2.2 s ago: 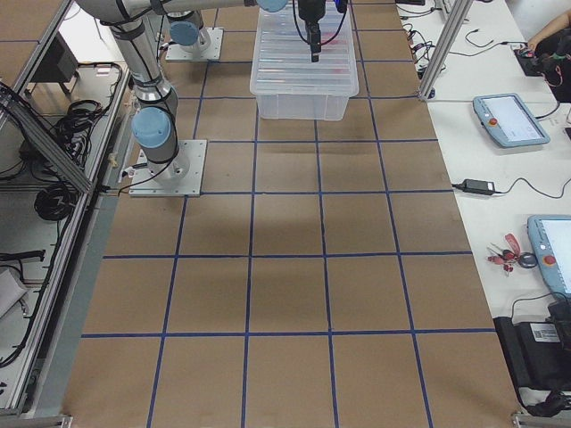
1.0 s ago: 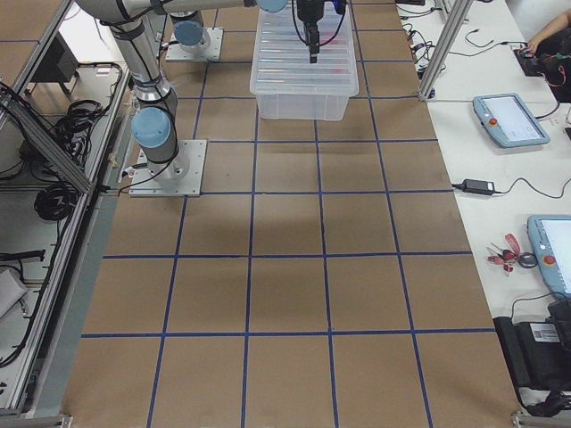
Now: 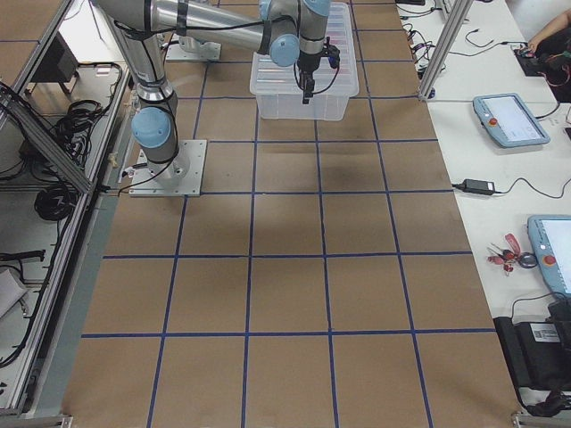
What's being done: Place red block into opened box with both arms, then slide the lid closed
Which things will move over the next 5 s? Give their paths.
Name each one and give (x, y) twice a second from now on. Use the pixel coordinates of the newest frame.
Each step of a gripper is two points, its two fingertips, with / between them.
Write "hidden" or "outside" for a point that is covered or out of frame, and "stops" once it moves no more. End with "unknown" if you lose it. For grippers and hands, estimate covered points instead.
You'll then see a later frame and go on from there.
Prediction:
clear plastic box lid: (304, 47) (304, 48) (305, 56) (305, 65) (305, 70) (305, 74) (305, 79) stops
robot's left gripper: outside outside (313, 3)/(314, 11) (312, 12)/(313, 19) (311, 17)/(312, 21) (319, 2)/(320, 5) outside outside (307, 12)/(308, 16) (304, 23)/(305, 27) (300, 33)/(300, 37)
robot's right gripper: (302, 87)/(305, 103) (302, 91)/(306, 107) (306, 103)/(308, 119) (307, 115)/(309, 130) (307, 120)/(309, 135) (307, 126)/(310, 140) (307, 129)/(310, 144) (313, 110)/(315, 127) (314, 66)/(316, 83) (312, 52)/(312, 69) (315, 51)/(315, 69)

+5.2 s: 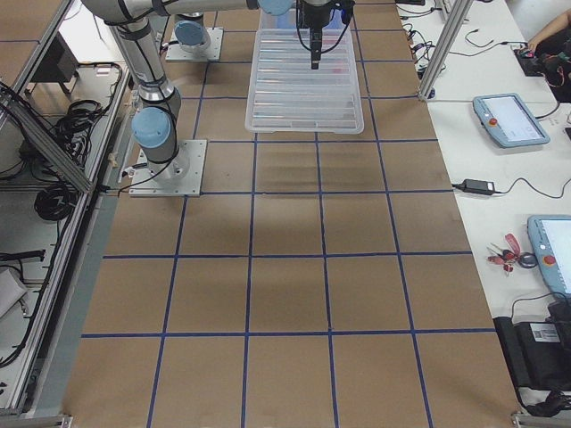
clear plastic box lid: (305, 79) (305, 79) (305, 79) (305, 79) (305, 79) (305, 79) (305, 79) (305, 79) (305, 73) (305, 67) (305, 60)
robot's left gripper: (299, 35)/(300, 38) (299, 38)/(300, 42) (300, 41)/(301, 45) (300, 42)/(301, 46) (301, 36)/(303, 44) (303, 23)/(306, 33) outside/(307, 3) outside outside stops
robot's right gripper: (315, 51)/(315, 69) (315, 51)/(315, 69) (315, 51)/(315, 69) (314, 52)/(315, 69) (314, 53)/(314, 71) (314, 72)/(315, 89) (302, 109)/(305, 129) (292, 138)/(293, 158) (294, 133)/(294, 153) (294, 119)/(295, 139) (296, 105)/(297, 123)

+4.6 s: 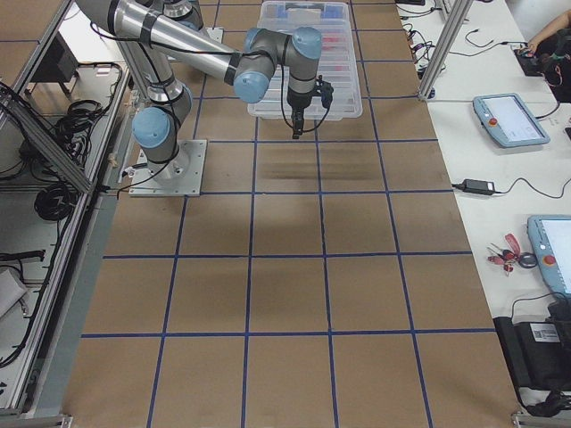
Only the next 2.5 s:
clear plastic box lid: (305, 66) (305, 58) (304, 49) stops
robot's right gripper: (295, 116)/(296, 135) (297, 103)/(298, 120) (300, 98)/(300, 115) (307, 89)/(308, 106) (309, 56)/(310, 73) (307, 52)/(309, 69)

